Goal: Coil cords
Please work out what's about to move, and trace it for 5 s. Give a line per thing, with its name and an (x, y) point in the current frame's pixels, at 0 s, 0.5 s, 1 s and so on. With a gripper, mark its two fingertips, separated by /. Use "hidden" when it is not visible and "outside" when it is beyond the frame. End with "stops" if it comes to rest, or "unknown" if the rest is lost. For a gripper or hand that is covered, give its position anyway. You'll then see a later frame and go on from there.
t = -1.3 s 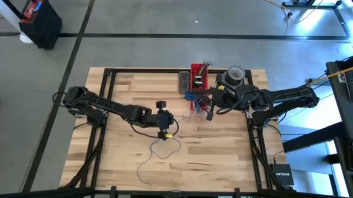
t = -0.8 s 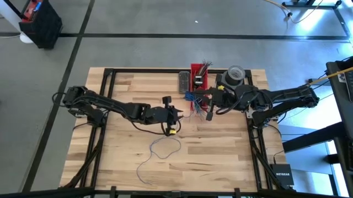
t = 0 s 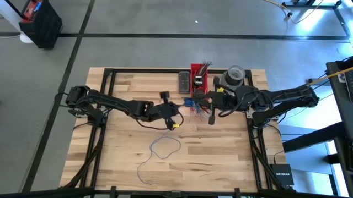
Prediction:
blue wire spool: (189, 102) (186, 104) (183, 105) (180, 107) (179, 109) (174, 106) (172, 101) (171, 99) (171, 97) (175, 100) (183, 105)
thin blue-white wire: (161, 149) (161, 149) (161, 149) (161, 148) (161, 148) (161, 148) (161, 147) (164, 145) (165, 144) (165, 143) (167, 136)
robot's left gripper: (179, 106)/(179, 107) (167, 109)/(167, 110) (169, 110)/(169, 110) (176, 110)/(176, 110) (175, 110)/(175, 110) (180, 114)/(180, 114) (181, 112)/(181, 112) (185, 112)/(185, 112) (182, 99)/(182, 99) (179, 98)/(179, 98) (178, 100)/(178, 101)
robot's right gripper: (192, 98)/(192, 98) (195, 107)/(195, 106) (190, 107)/(190, 107) (179, 103)/(180, 102) (179, 105)/(179, 105) (174, 103)/(174, 102) (174, 97)/(174, 97) (174, 98)/(174, 97) (174, 100)/(174, 99) (177, 101)/(177, 101) (188, 105)/(188, 104)

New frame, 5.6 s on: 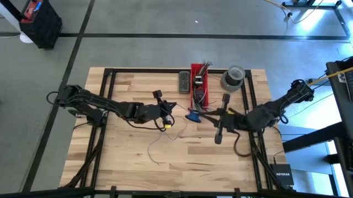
blue wire spool: (194, 117) (194, 118) (187, 112) (180, 106) (180, 108) (179, 108) (176, 105) (176, 99) (180, 98) (183, 102) (183, 102)
thin blue-white wire: (167, 132) (165, 124) (168, 130) (170, 136) (170, 135) (172, 136) stops
robot's left gripper: (175, 101)/(176, 102) (167, 94)/(167, 94) (176, 105)/(176, 106) (182, 109)/(182, 110) (180, 101)/(180, 102) (184, 111)/(184, 111) (185, 111)/(185, 111) stops
robot's right gripper: (200, 116)/(200, 115) (196, 115)/(196, 115) (189, 104)/(189, 103) (182, 104)/(182, 103) (181, 106)/(182, 106) (180, 104)/(181, 104) (178, 102)/(178, 101) (180, 95)/(180, 95) (185, 95)/(185, 95) (188, 99)/(188, 99) (190, 97)/(190, 97)

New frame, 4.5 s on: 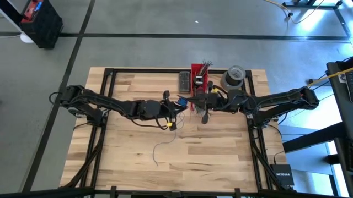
thin blue-white wire: (173, 135) (173, 135) (174, 134) (174, 134) (174, 134) (174, 135) (174, 134) (174, 134) (174, 134) (172, 132) (169, 129)
robot's left gripper: (186, 110)/(186, 110) (187, 110)/(187, 110) (185, 111)/(185, 113) (180, 113)/(180, 117) (180, 113)/(180, 118) (180, 113)/(180, 118) (180, 114)/(180, 119) (187, 115)/(188, 120) (188, 114)/(189, 117) (183, 108)/(183, 108) (166, 96)/(166, 96)

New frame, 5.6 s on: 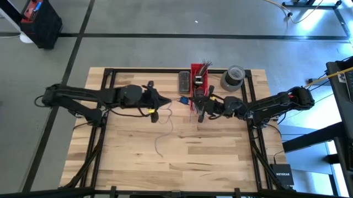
blue wire spool: (184, 100) (184, 100) (183, 96) (182, 92) (181, 90) (181, 92) (180, 94) (181, 93) (187, 91) (191, 91) (191, 91)
thin blue-white wire: (166, 124) (174, 130) (177, 129) (179, 127) (181, 126) (179, 125) (178, 124) (178, 124) (170, 111) (162, 99) (159, 105)
robot's left gripper: (171, 101)/(171, 101) (186, 104)/(186, 104) (191, 107)/(191, 107) (190, 108)/(190, 109) (182, 112)/(182, 112) (179, 115)/(179, 116) (179, 117)/(178, 122) (180, 116)/(179, 118) (166, 101)/(166, 102) (139, 84)/(139, 84) (141, 86)/(143, 88)
robot's right gripper: (189, 98)/(189, 97) (189, 96)/(189, 96) (188, 95)/(188, 95) (188, 90)/(188, 89) (187, 87)/(187, 86) (185, 90)/(185, 90) (185, 91)/(185, 91) (185, 91)/(185, 91) (193, 90)/(193, 89) (197, 89)/(197, 89) (196, 90)/(196, 90)

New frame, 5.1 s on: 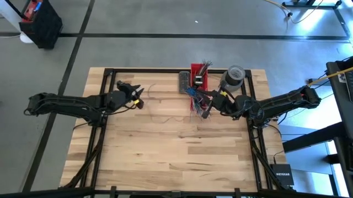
blue wire spool: (191, 91) (184, 98) (183, 99) (182, 99) (181, 103) (180, 107) (177, 101) (174, 99) (172, 95) (174, 93) (175, 92)
robot's left gripper: (141, 86)/(144, 89) (164, 101)/(166, 107) (189, 113)/(189, 119) (193, 114)/(193, 116) (180, 101)/(180, 102) (163, 94)/(163, 94) (171, 108)/(171, 108) (180, 106)/(180, 106) (182, 105)/(182, 105) (182, 109)/(182, 109) (181, 106)/(181, 107)
robot's right gripper: (196, 90)/(196, 90) (190, 96)/(190, 96) (188, 97)/(188, 97) (188, 97)/(188, 97) (187, 98)/(187, 98) (185, 105)/(185, 105) (181, 100)/(181, 99) (176, 97)/(176, 96) (177, 92)/(177, 92) (178, 94)/(178, 94) (181, 90)/(181, 89)

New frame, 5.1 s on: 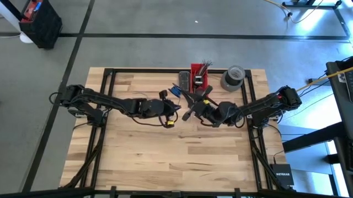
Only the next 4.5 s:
blue wire spool: (175, 91) (175, 91) (175, 92) (174, 93) (173, 94) (174, 94) (176, 94) (175, 97) (181, 102) (185, 99)
thin blue-white wire: (160, 105) (159, 105) (159, 106) (160, 106) (160, 106) (161, 105) (164, 106) (165, 107) (168, 108) (170, 108)
robot's left gripper: (180, 107)/(181, 108) (177, 108)/(177, 112) (174, 109)/(174, 114) (176, 111)/(176, 111) (183, 109)/(183, 110) (184, 109)/(184, 110) (184, 106)/(184, 106) (185, 106)/(185, 106) (184, 108)/(184, 108) (184, 108)/(184, 108)
robot's right gripper: (181, 90)/(181, 90) (181, 90)/(182, 90) (181, 91)/(181, 90) (181, 91)/(181, 90) (178, 96)/(178, 96) (181, 93)/(181, 92) (181, 94)/(181, 94) (181, 94)/(181, 94) (184, 100)/(184, 99) (189, 98)/(189, 98)

